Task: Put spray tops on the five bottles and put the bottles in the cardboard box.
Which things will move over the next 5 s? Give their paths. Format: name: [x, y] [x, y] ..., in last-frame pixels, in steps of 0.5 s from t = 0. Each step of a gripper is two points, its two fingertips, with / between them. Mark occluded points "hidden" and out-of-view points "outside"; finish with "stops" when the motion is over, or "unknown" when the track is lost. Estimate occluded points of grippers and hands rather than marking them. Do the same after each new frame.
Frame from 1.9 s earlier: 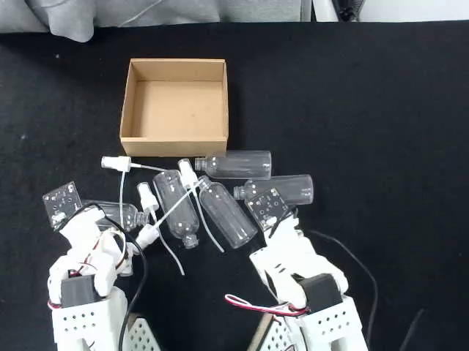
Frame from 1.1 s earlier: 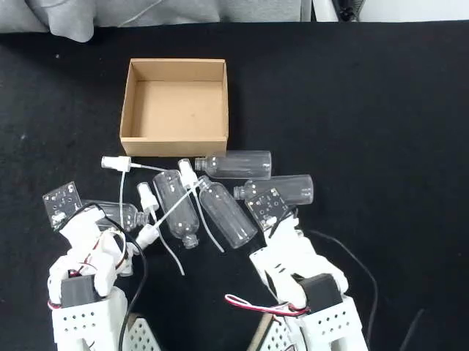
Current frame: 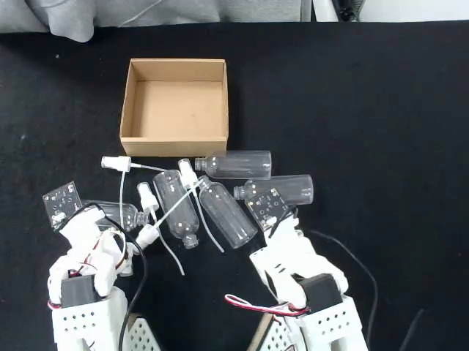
clear plastic bottle: [107, 216] [107, 216] [107, 216] [107, 216] [108, 211] [109, 205] stops
white spray top: [124, 235] [124, 235] [124, 235] [124, 235] [123, 235] [121, 235] [121, 239] [121, 243] [121, 243] [124, 245] [133, 250]
left gripper: [98, 230]/[105, 226] [98, 230]/[105, 226] [98, 230]/[105, 226] [98, 230]/[105, 226] [100, 226]/[109, 223] [103, 223]/[115, 222] [107, 229]/[116, 229] [110, 235]/[118, 237] [110, 235]/[118, 237] [108, 236]/[122, 239] [100, 239]/[132, 244]
right gripper: [262, 238]/[270, 234] [262, 238]/[270, 234] [262, 238]/[270, 234] [262, 238]/[270, 234] [262, 238]/[270, 234] [264, 236]/[272, 232] [274, 226]/[284, 222] [284, 216]/[297, 211] [293, 202]/[331, 184] [291, 188]/[339, 167] [268, 179]/[310, 155]

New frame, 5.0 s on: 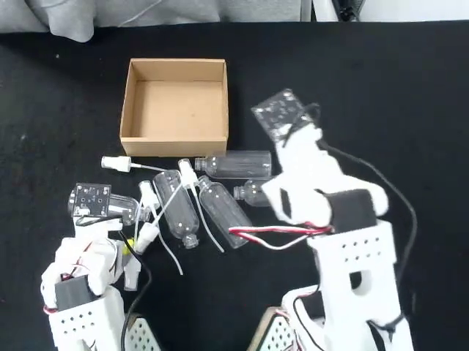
right gripper: [268, 179]/[310, 155] [224, 184]/[258, 158] [204, 183]/[237, 158] [201, 193]/[232, 168] [198, 206]/[228, 182] [203, 214]/[232, 190] [207, 219]/[236, 195] [207, 219]/[236, 195] [207, 220]/[236, 197] [208, 221]/[235, 201] [211, 223]/[236, 204]

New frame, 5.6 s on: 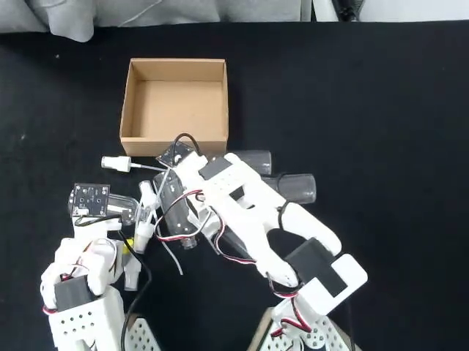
clear plastic bottle: [230, 221] [228, 219] [226, 217] [228, 213] [241, 199] [252, 187] stops
left gripper: [100, 239]/[132, 244] [100, 239]/[132, 244] [100, 239]/[132, 244] [98, 237]/[130, 241] [86, 226]/[118, 227] [82, 217]/[116, 217] [96, 205]/[134, 209] [102, 198]/[141, 201] [102, 178]/[141, 172] [100, 178]/[139, 162] [98, 176]/[131, 155]
right gripper: [214, 225]/[237, 208] [211, 223]/[235, 206] [209, 220]/[234, 203] [209, 215]/[236, 199] [223, 200]/[252, 186] [234, 187]/[265, 175] stops

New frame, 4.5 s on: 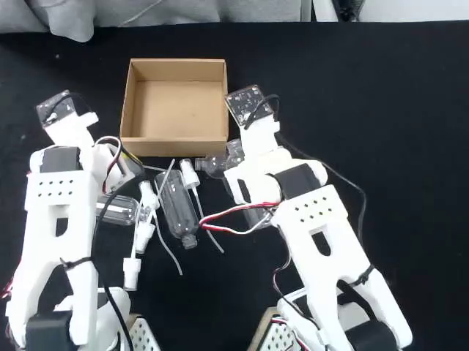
clear plastic bottle: [177, 208] [177, 208] [177, 208] [177, 208] [177, 208] [177, 208] [177, 209] [178, 210] [187, 211] stops
clear plastic bottle: [107, 208] [107, 208] [107, 208] [107, 208] [107, 208] [107, 208] [107, 208] [107, 208] [107, 209] [106, 219] [106, 221]
white spray top: [129, 165] [129, 165] [129, 165] [129, 165] [129, 165] [129, 165] [128, 168] [128, 171] [129, 181] [121, 186] [116, 184]
white spray top: [196, 195] [196, 195] [196, 195] [196, 195] [196, 195] [197, 194] [203, 195] [204, 195] stops
white spray top: [151, 216] [151, 216] [151, 216] [151, 216] [151, 216] [151, 216] [151, 216] [151, 216] [151, 218] [147, 224] [145, 224]
left gripper: [100, 178]/[139, 162] [98, 176]/[131, 155] [98, 171]/[128, 150] [104, 169]/[130, 147] [112, 168]/[134, 146] [111, 172]/[130, 149] [109, 176]/[126, 154] [110, 175]/[121, 160] [108, 178]/[115, 166] [98, 183]/[106, 171] [93, 181]/[100, 169]

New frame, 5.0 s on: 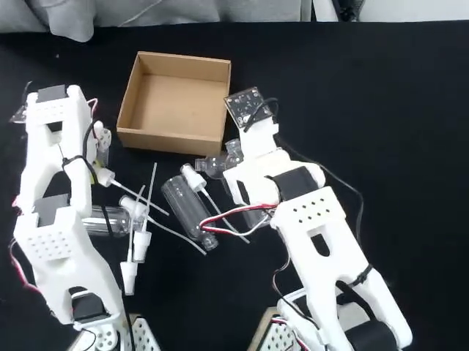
clear plastic bottle: [251, 186] [251, 186] [251, 186] [253, 185] [254, 185] [253, 188] [249, 191] [241, 198] [223, 213] [215, 218] [214, 219]
white spray top: [116, 184] [104, 167] [94, 150] [92, 150] [89, 147] [85, 143] [83, 142] [86, 141] [99, 142] [114, 144] [122, 150]
left gripper: [93, 181]/[100, 169] [78, 163]/[86, 150] [69, 146]/[75, 133] [66, 144]/[72, 132] [61, 139]/[67, 127] [56, 135]/[62, 121] [53, 133]/[58, 119] [55, 132]/[59, 117] [69, 131]/[74, 116] [84, 131]/[90, 117] [92, 137]/[99, 122]
right gripper: [234, 186]/[264, 175] [234, 186]/[264, 175] [234, 186]/[264, 175] [234, 186]/[266, 174] [235, 187]/[268, 175] [233, 191]/[268, 179] [229, 195]/[264, 183] [221, 204]/[255, 188] [205, 223]/[234, 200] [199, 228]/[226, 204] [198, 229]/[225, 204]

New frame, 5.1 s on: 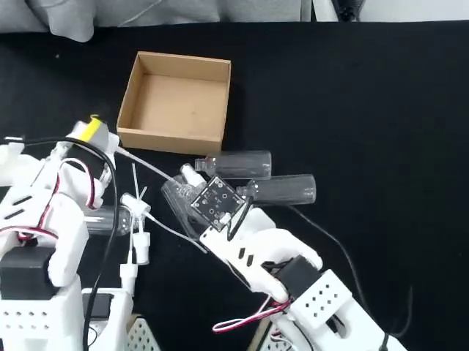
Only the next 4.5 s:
white spray top: [123, 152] [125, 157] [133, 161] [149, 167] [152, 173] [157, 179] [171, 183] [175, 185] [182, 191] [184, 192]
left gripper: [93, 139]/[100, 124] [96, 143]/[103, 128] [105, 147]/[113, 132] [124, 152]/[133, 138] [127, 156]/[136, 143] [133, 162]/[142, 148] [149, 165]/[158, 151] [153, 167]/[164, 153] [160, 173]/[180, 155] [160, 175]/[187, 151]

